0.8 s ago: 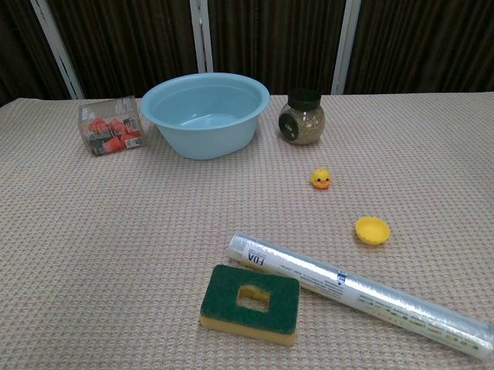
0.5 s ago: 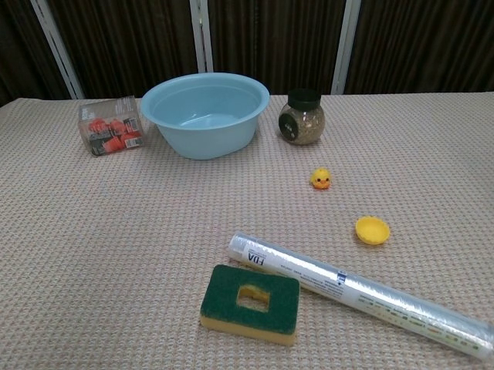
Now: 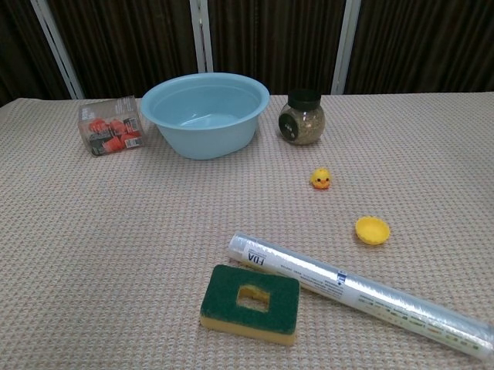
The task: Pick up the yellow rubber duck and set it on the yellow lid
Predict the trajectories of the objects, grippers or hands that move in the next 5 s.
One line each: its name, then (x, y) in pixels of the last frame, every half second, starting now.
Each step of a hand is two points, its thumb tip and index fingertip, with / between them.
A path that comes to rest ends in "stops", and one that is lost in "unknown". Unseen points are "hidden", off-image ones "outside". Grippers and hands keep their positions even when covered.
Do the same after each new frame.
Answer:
yellow rubber duck: (320, 179) (320, 179) (320, 179) (320, 179) (320, 179) (318, 179) (314, 169) (332, 179) (355, 193) (369, 202) (375, 211)
grey robot hand: outside outside outside (333, 175)/(329, 145) (319, 187)/(318, 164) (318, 190)/(317, 170) (313, 180)/(312, 160) (329, 189)/(328, 170) (355, 206)/(352, 184) (371, 216)/(365, 192) (376, 225)/(370, 200)

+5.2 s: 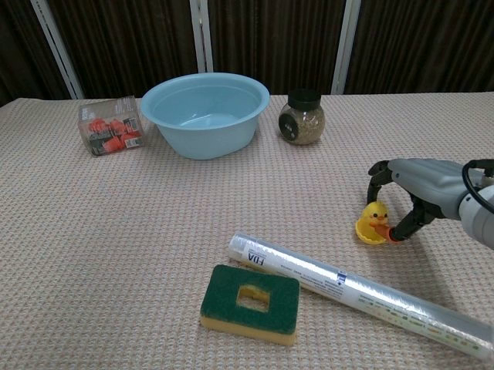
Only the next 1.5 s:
yellow rubber duck: (375, 214) (372, 227) stops
grey robot hand: (376, 228)/(371, 203) (384, 237)/(367, 201) (414, 207)/(388, 144) outside

